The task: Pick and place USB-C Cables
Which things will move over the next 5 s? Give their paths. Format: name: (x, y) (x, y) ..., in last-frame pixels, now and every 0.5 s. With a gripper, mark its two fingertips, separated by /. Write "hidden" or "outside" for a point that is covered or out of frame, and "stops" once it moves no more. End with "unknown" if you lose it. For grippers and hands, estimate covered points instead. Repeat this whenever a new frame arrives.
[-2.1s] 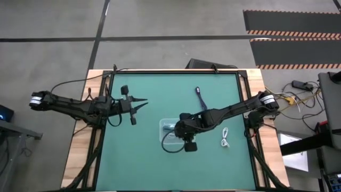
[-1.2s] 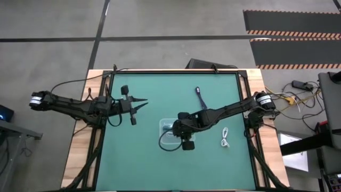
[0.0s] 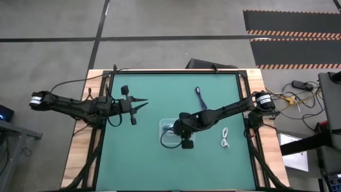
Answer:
right gripper: (176, 131)/(176, 134) (174, 130)/(174, 133) (173, 132)/(173, 134) (174, 132)/(174, 135) (174, 133)/(174, 135) (174, 132)/(175, 136) (174, 132)/(175, 137) (175, 131)/(175, 137) (177, 127)/(178, 133) (185, 113)/(185, 119) (194, 99)/(191, 104)

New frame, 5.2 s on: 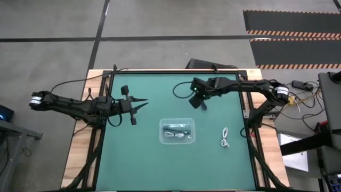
dark purple coiled cable: (201, 99) (201, 99) (201, 99) (201, 99) (202, 99) (202, 99) (202, 98) (197, 96) (193, 95) (189, 100) (188, 104)
left gripper: (148, 99)/(149, 102) (148, 99)/(149, 102) (148, 99)/(149, 102) (148, 99)/(149, 102) (148, 99)/(149, 102) (148, 99)/(149, 102) (148, 99)/(149, 102) (148, 97)/(148, 101) (151, 97)/(152, 100) (162, 100)/(163, 102) (170, 102)/(171, 105)
right gripper: (198, 94)/(194, 99) (203, 95)/(198, 99) (203, 96)/(198, 100) (204, 97)/(199, 100) (204, 97)/(200, 100) (204, 97)/(201, 100) (204, 97)/(201, 99) (198, 95)/(196, 97) (193, 95)/(192, 97) (189, 99)/(188, 102) (187, 103)/(186, 106)

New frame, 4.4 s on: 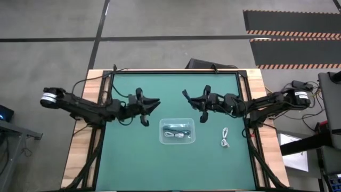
dark purple coiled cable: (190, 100) (188, 103) (188, 106) (188, 106) (187, 107) (187, 107) (187, 108) (187, 108) stops
left gripper: (160, 99)/(161, 102) (169, 102)/(170, 105) (175, 103)/(176, 107) (179, 103)/(181, 109) (182, 103)/(184, 110) (184, 104)/(185, 109) (186, 105)/(187, 109) (187, 106)/(188, 109) stops
right gripper: (189, 99)/(188, 101) (187, 103)/(187, 105) (187, 105)/(186, 108) (187, 106)/(186, 108) (187, 106)/(187, 109) (187, 107)/(187, 109) (187, 107)/(187, 110) (188, 106)/(188, 110) (188, 104)/(189, 110) (191, 102)/(192, 110) (200, 102)/(201, 110)

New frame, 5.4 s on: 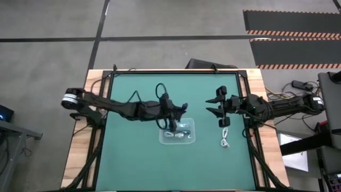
dark purple coiled cable: (181, 113) (178, 119) (175, 125) (177, 131) stops
left gripper: (183, 110)/(183, 113) (179, 117)/(180, 119) (176, 123)/(177, 126) (177, 130)/(178, 133) stops

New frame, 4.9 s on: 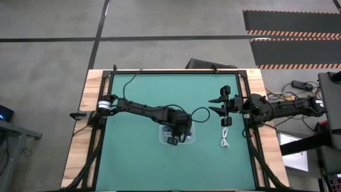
left gripper: (178, 131)/(177, 133) (178, 131)/(177, 133) (179, 129)/(176, 135) (178, 127)/(176, 134) (176, 129)/(173, 137) (177, 128)/(174, 135) (178, 127)/(175, 134) (177, 126)/(175, 133) (173, 125)/(171, 132) (170, 120)/(169, 127) (163, 114)/(162, 121)
right gripper: (208, 101)/(208, 107) (208, 101)/(208, 107) (208, 101)/(208, 107) (208, 102)/(208, 108) (207, 103)/(207, 108) (206, 107)/(206, 111) (206, 110)/(206, 113) (208, 115)/(208, 117) (215, 122)/(214, 126) (221, 130)/(219, 134) (223, 134)/(219, 137)

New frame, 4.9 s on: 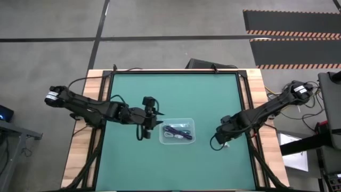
white coiled cable: (225, 138) (225, 138) (225, 138) (225, 138) (225, 138) (225, 138) (224, 136) (218, 123) (209, 114) (196, 118) (185, 125)
left gripper: (165, 115)/(164, 122) (157, 110)/(156, 117) (152, 107)/(152, 114) (151, 107)/(151, 114) (151, 107)/(151, 114) (151, 107)/(151, 114) (152, 107)/(152, 114) (153, 105)/(154, 112) (155, 103)/(156, 111) (158, 102)/(159, 110) (159, 102)/(160, 110)
right gripper: (223, 133)/(219, 137) (224, 135)/(219, 138) (225, 136)/(219, 139) (226, 136)/(221, 140) (226, 137)/(223, 139) (225, 137)/(223, 139) (225, 135)/(223, 137) (217, 123)/(215, 125) (208, 115)/(206, 117) (196, 116)/(194, 120) (186, 123)/(184, 127)

